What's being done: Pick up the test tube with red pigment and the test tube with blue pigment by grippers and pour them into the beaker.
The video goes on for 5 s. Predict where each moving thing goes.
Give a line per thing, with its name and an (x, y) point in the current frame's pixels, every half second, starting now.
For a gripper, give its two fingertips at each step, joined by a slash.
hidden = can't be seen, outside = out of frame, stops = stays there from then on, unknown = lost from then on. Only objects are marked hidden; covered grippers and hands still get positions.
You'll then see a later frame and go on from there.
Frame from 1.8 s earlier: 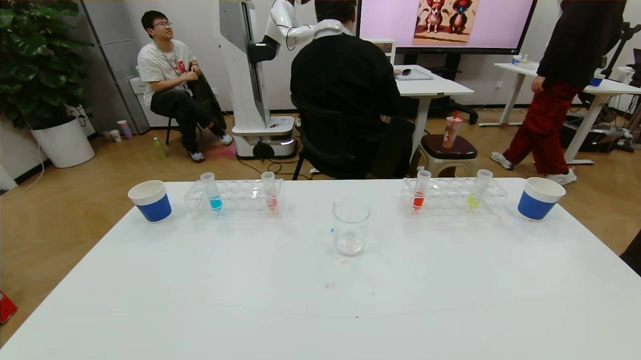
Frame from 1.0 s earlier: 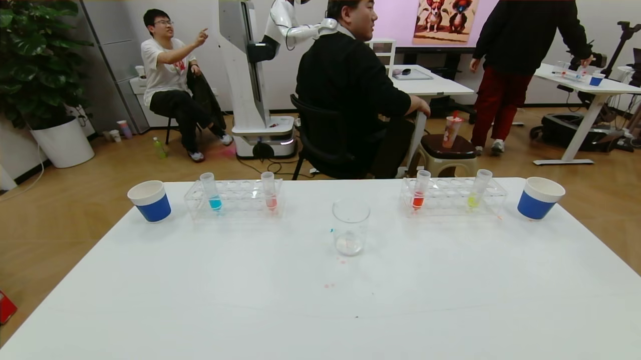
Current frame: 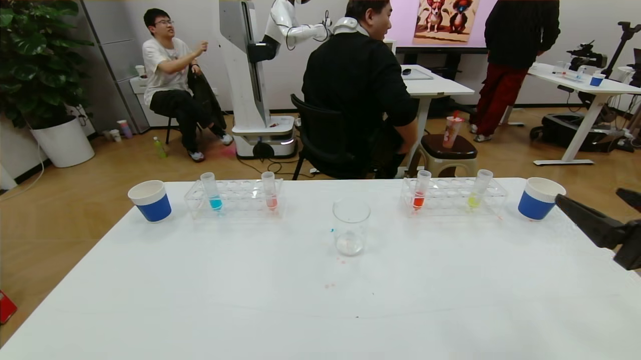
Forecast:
test tube with red pigment: (421, 191) (421, 191) (421, 191) (421, 191) (421, 191) (421, 191) (422, 187) (426, 175) (418, 165) (395, 167) (381, 165)
robot's right gripper: (561, 190)/(618, 187) (481, 178)/(529, 175) (433, 177)/(475, 175) (416, 178)/(454, 176) (407, 172)/(443, 170) (414, 173)/(429, 173) (418, 171)/(427, 171) (421, 153)/(431, 152) (417, 141)/(426, 140) (383, 147)/(391, 143) (367, 151)/(375, 143)

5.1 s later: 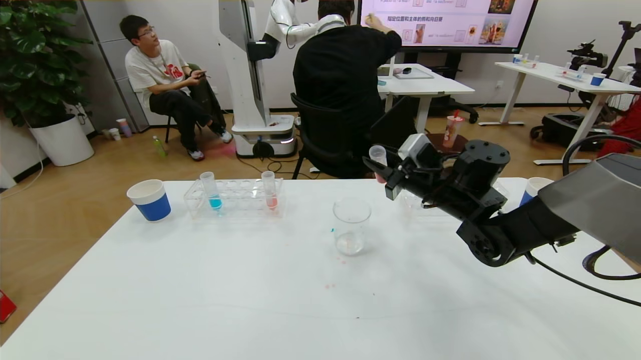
test tube with red pigment: (380, 165) (373, 168) (366, 171) (364, 172) (363, 172) (362, 174) (362, 175) (363, 167) (363, 157) (374, 135) (394, 129)
robot's right gripper: (366, 152)/(374, 143) (358, 163)/(364, 153) (353, 171)/(358, 160) (349, 173)/(353, 161) (347, 174)/(351, 163) (347, 177)/(350, 167) (347, 180)/(350, 171) (348, 174)/(351, 166) (347, 164)/(350, 155) (359, 128)/(366, 116) (389, 104)/(401, 100)

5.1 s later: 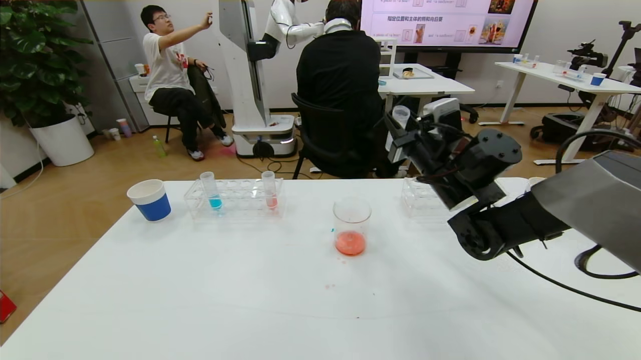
test tube with red pigment: (397, 129) (443, 133) (489, 137) (556, 141) (565, 159) (555, 179) (546, 190) (534, 194) stops
robot's right gripper: (391, 109)/(403, 106) (424, 129)/(435, 127) (480, 113)/(492, 112) (554, 116)/(567, 117) (563, 135)/(576, 137) (553, 159)/(565, 160) (544, 170)/(559, 172) (529, 163)/(574, 166) (495, 132)/(540, 133) (530, 98)/(586, 99) outside

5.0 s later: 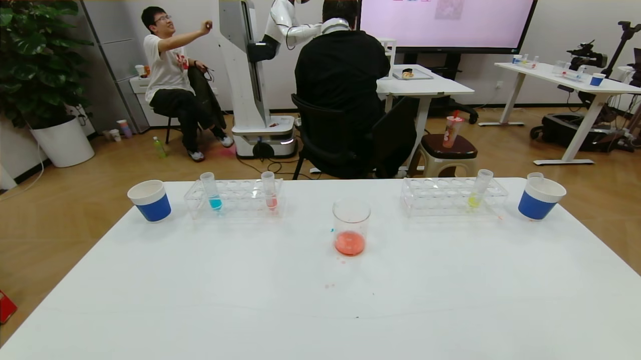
robot's left gripper: outside outside outside outside outside outside outside outside/(55, 323) (74, 197)/(139, 204) (150, 173)/(199, 176) (183, 179)/(225, 182)

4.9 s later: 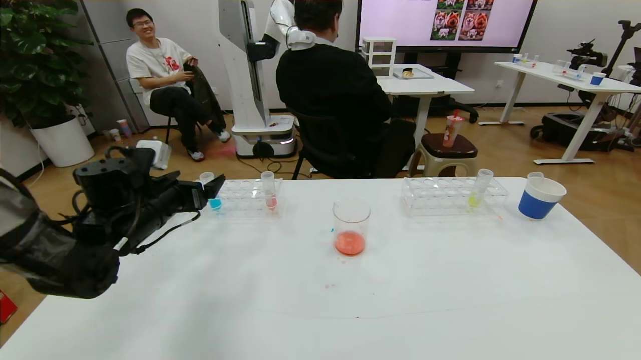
test tube with blue pigment: (212, 193) (212, 193) (212, 193) (212, 193) (211, 190) (208, 180) (206, 162) (259, 141) (297, 141) (319, 147) (332, 160)
robot's left gripper: (179, 175)/(222, 178) (191, 191)/(230, 193) (199, 176)/(235, 177) (197, 177)/(232, 178) (211, 177)/(221, 177) (207, 165)/(218, 165) (208, 146)/(219, 146) (267, 120)/(277, 122) (313, 122)/(322, 130) (342, 130)/(350, 141) (356, 147)/(360, 160)

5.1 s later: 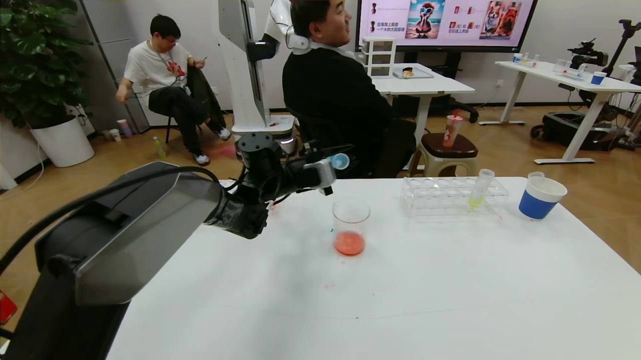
test tube with blue pigment: (334, 162) (338, 165) (339, 166) (341, 166) (342, 164) (339, 163) (328, 151) (318, 139) (302, 130) (279, 133) (198, 136)
robot's left gripper: (357, 147)/(361, 160) (363, 153)/(365, 165) (365, 159)/(366, 170) (365, 159)/(366, 170) (370, 156)/(370, 166) (367, 158)/(367, 168) (370, 157)/(370, 167) (337, 96)/(347, 105) (296, 105)/(308, 106) (274, 116)/(287, 115) (206, 119)/(219, 118)

